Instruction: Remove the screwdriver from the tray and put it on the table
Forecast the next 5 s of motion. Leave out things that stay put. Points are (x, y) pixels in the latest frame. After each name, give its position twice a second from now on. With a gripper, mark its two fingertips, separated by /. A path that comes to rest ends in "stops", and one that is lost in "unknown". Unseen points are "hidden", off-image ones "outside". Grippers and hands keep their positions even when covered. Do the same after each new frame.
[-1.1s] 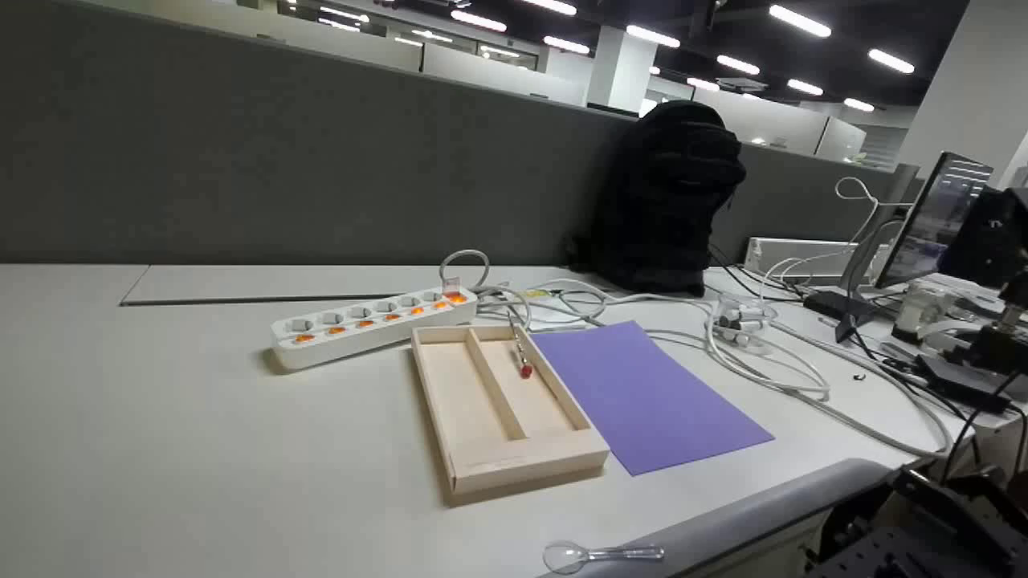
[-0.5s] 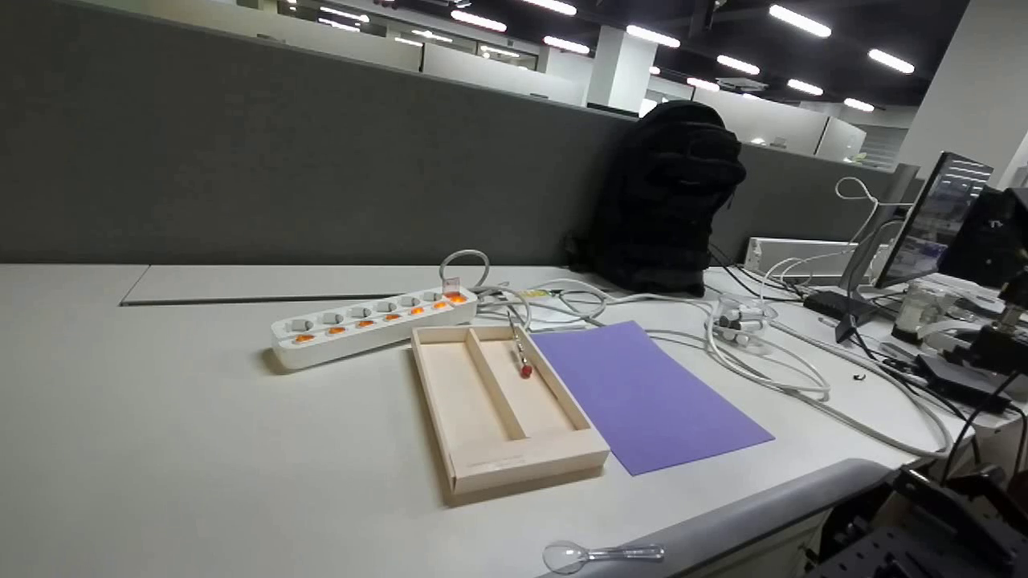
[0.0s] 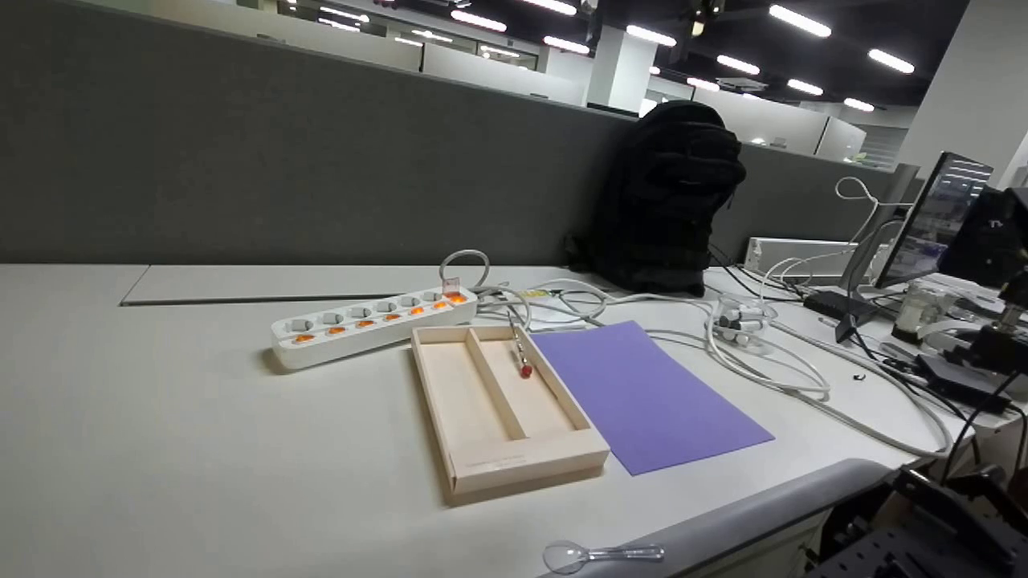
gripper: (671, 65)/(595, 46) (624, 143)/(561, 133) (603, 218)/(543, 208) (599, 219)/(539, 210) (574, 252)/(520, 244) (552, 284)/(503, 281) (544, 297)/(497, 297) (541, 304)/(496, 307) (529, 316)/(499, 319) (511, 319)/(505, 319) (507, 309)/(504, 310)

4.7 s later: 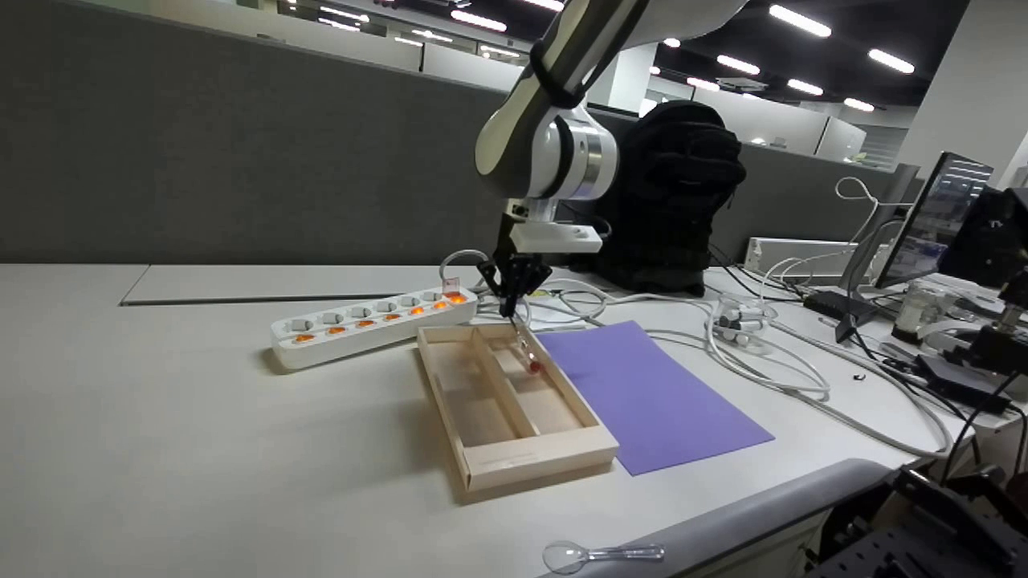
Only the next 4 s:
screwdriver with clear handle and red cap: (525, 345) (519, 322) (536, 295) (585, 308) (608, 336) (615, 362) (619, 385) stops
gripper: (508, 315)/(505, 315) (505, 299)/(502, 299) (516, 261)/(513, 261) (574, 282)/(571, 282) (607, 318)/(604, 318) (611, 342)/(608, 342) (610, 364)/(607, 363) (612, 367)/(603, 366) (617, 350)/(583, 344)

